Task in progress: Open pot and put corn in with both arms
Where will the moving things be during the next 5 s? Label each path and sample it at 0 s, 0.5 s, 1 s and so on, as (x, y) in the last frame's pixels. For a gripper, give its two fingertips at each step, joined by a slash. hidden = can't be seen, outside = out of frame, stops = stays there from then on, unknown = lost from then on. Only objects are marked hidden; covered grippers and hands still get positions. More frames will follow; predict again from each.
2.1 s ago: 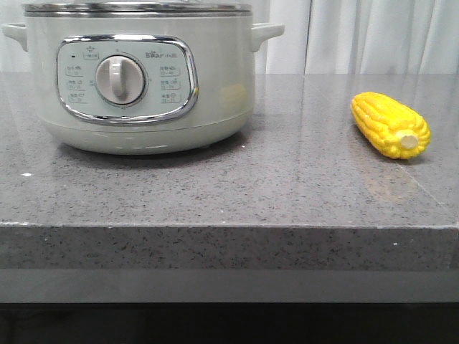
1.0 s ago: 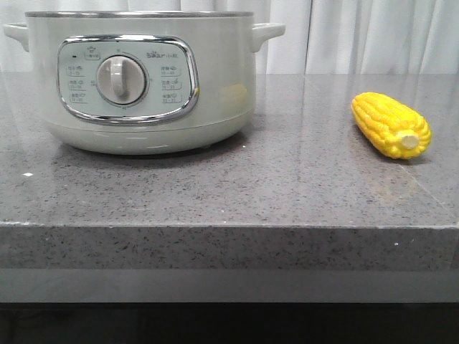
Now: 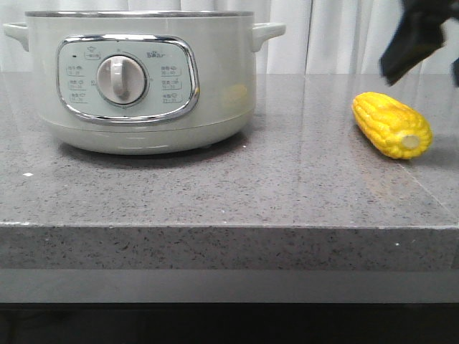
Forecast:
yellow corn cob: (390, 125) (392, 125) (347, 97) (237, 29) hidden hidden hidden hidden hidden hidden hidden
right gripper: (388, 84)/(457, 85) (374, 103)/(420, 100) (365, 114)/(399, 109) outside (132, 9)/(173, 9) outside outside outside outside outside outside

